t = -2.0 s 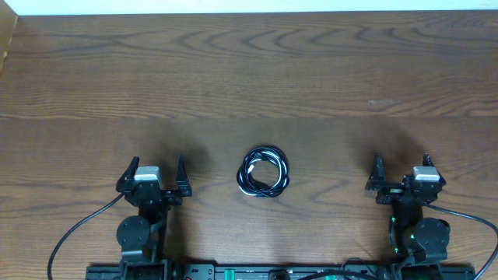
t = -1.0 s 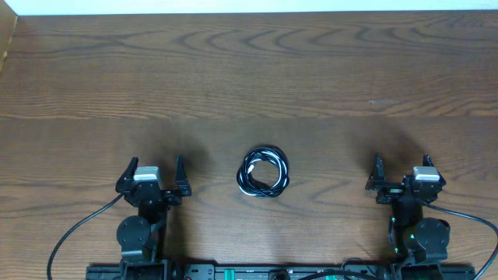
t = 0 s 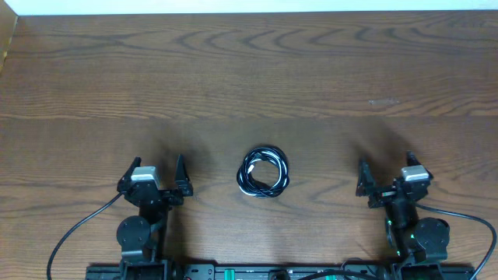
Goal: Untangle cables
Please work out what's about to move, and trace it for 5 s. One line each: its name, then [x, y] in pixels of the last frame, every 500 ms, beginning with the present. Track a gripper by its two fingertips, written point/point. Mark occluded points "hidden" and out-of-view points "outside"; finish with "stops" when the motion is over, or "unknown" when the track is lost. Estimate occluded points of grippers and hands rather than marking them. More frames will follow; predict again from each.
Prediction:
white cable: [262, 174] [262, 174] [262, 174] [262, 174] [262, 174] [262, 174] [262, 174] [262, 175] [260, 180] [258, 185] [264, 169]
black cable with wide USB plug: [263, 170] [263, 170] [263, 170] [263, 170] [263, 170] [263, 170] [263, 170] [263, 171] [261, 175] [259, 179] [263, 160]
robot's left gripper: [140, 159]/[180, 156] [145, 149]/[184, 148] [177, 140]/[208, 139] [177, 167]/[212, 163] [171, 158]/[211, 161] [172, 166]/[212, 168] [172, 167]/[212, 169] [167, 171]/[208, 173] stops
robot's right gripper: [360, 160]/[402, 153] [348, 151]/[388, 135] [321, 137]/[351, 134] [290, 188]/[316, 170] [271, 172]/[288, 164] [281, 176]/[294, 173] [277, 180]/[287, 185] [269, 184]/[277, 189] [275, 185]/[283, 192] [280, 189]/[280, 189] [289, 140]/[289, 140]

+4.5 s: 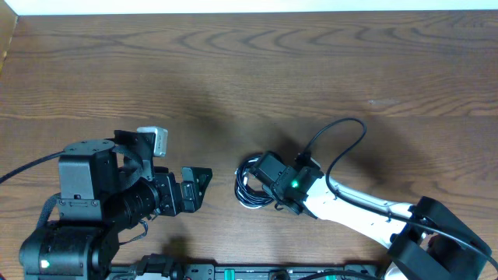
white cable: [258, 185] [264, 169] [271, 152] [277, 136] [277, 138] [278, 139] [280, 141] [289, 145] stops
black cable with slim silver plug: [260, 180] [267, 163] [273, 146] [280, 129] [281, 131] [281, 131] [289, 127] [332, 103] [355, 96] [355, 87] [368, 130]
black cable with wide USB plug: [259, 179] [263, 160] [266, 141] [270, 121] [270, 122] [270, 122] [271, 122] [276, 124] stops
robot's left gripper: [167, 171]/[208, 173] [167, 172]/[208, 174] [165, 171]/[207, 174] [165, 171]/[206, 174] [165, 174]/[206, 176] [165, 175]/[206, 177] [164, 177]/[206, 178] [163, 177]/[205, 178] [163, 177]/[205, 178] [168, 179]/[209, 180] [184, 173]/[219, 179]
robot's right gripper: [280, 189]/[280, 189] [289, 140]/[289, 140] [288, 71]/[288, 71] [295, 109]/[339, 95] [278, 156]/[305, 136] [271, 147]/[285, 138] [276, 137]/[276, 137] outside outside outside [418, 36]/[424, 37]

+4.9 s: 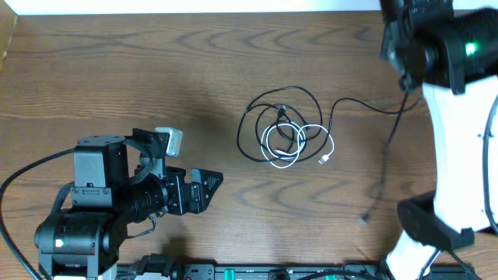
white cable: [293, 144] [293, 144] [293, 144] [293, 145] [294, 141] [317, 110] [326, 150] [325, 151] [322, 147] [316, 120] [359, 77]
black cable with slim silver plug: [367, 132] [370, 123] [373, 113] [374, 107] stops
black cable with wide USB plug: [279, 124] [279, 124] [279, 124] [279, 124] [275, 126] [305, 105] [288, 125] [288, 125] [289, 124] [295, 119] [305, 117]
robot's left gripper: [184, 173]/[219, 178] [184, 174]/[219, 182] [171, 174]/[208, 180] [169, 175]/[205, 180] [169, 174]/[206, 179] [169, 177]/[206, 182] [169, 179]/[206, 184] [169, 180]/[206, 185] [169, 180]/[206, 185] [171, 182]/[206, 187] [172, 178]/[207, 182]
robot's right gripper: [426, 35]/[426, 35] [331, 75]/[370, 69] [285, 142]/[310, 126] [284, 154]/[291, 146] [278, 107]/[278, 107] [373, 1]/outside [316, 101]/[359, 90] [309, 124]/[348, 131] [321, 146]/[349, 148] [323, 90]/[323, 90] outside

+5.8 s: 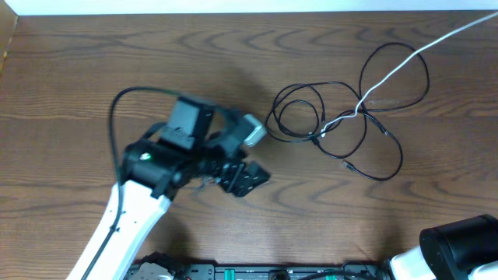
white cable: [405, 62] [395, 64] [394, 64] [395, 62] [416, 105] [420, 43] [455, 109] [468, 65] [481, 89] [487, 125] [487, 124]
black cable with slim silver plug: [377, 107] [377, 107] [377, 107] [377, 108] [364, 128] [346, 124] [321, 118] [330, 115] stops
black cable with wide USB plug: [314, 117] [316, 118] [316, 118] [321, 121] [307, 145] [257, 124] [237, 117] [259, 126] [268, 130] [270, 134] [261, 142]
robot's left gripper: [249, 154]/[269, 175] [275, 126]/[283, 153] [295, 114]/[300, 139] [313, 146]/[314, 162] [288, 178]/[288, 179] [235, 140]/[235, 141] [220, 119]/[220, 119] [246, 134]/[247, 134] [259, 144]/[260, 145] [257, 141]/[265, 151] [253, 144]/[268, 158]
robot's right gripper: outside outside outside outside outside outside outside outside outside outside [431, 69]/[466, 87]

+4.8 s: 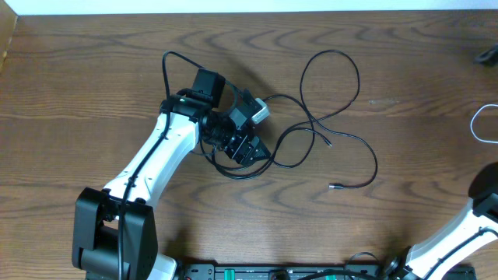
black cable with wide USB plug: [261, 142] [261, 142] [261, 142] [261, 142] [261, 142] [268, 129] [274, 101] [288, 107] stops
robot's left gripper: [254, 139]/[268, 155] [234, 119]/[253, 132] [157, 135]/[190, 137] [131, 146]/[171, 140] [122, 147]/[165, 138] [122, 147]/[165, 138] [133, 145]/[174, 137] [135, 146]/[176, 138] [135, 150]/[176, 143] stops
robot's right gripper: [477, 60]/outside [361, 101]/[394, 101] [283, 155]/[297, 128] [248, 177]/[251, 145] [245, 181]/[245, 175] [248, 146]/[248, 146] [315, 25]/[326, 16] [300, 56]/[321, 37] [287, 106]/[312, 96] [290, 132]/[304, 113] [289, 128]/[300, 111]

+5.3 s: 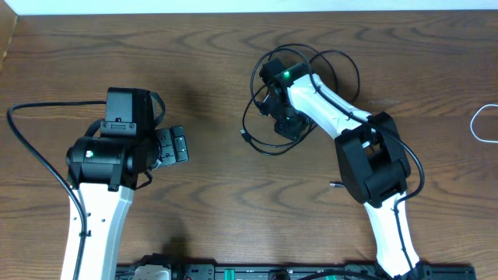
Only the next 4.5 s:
black cable with wide USB plug: [288, 107] [289, 106] [302, 102] [316, 102] [302, 112] [298, 118] [298, 118] [298, 118] [297, 119] [294, 120]
robot's left gripper: [134, 151]/[177, 143] [134, 151]/[177, 143] [134, 151]/[178, 143] [134, 153]/[178, 145] [134, 155]/[177, 148] [177, 136]/[212, 147] [238, 119]/[260, 133] [257, 97]/[276, 117] [260, 85]/[278, 104] [254, 89]/[270, 105]
robot's right gripper: [293, 139]/[303, 122] [296, 120]/[296, 120] outside outside [325, 64]/[325, 64] [318, 86]/[318, 86] [325, 84]/[325, 84] [308, 103]/[308, 103] [333, 112]/[333, 112] [327, 119]/[327, 119]

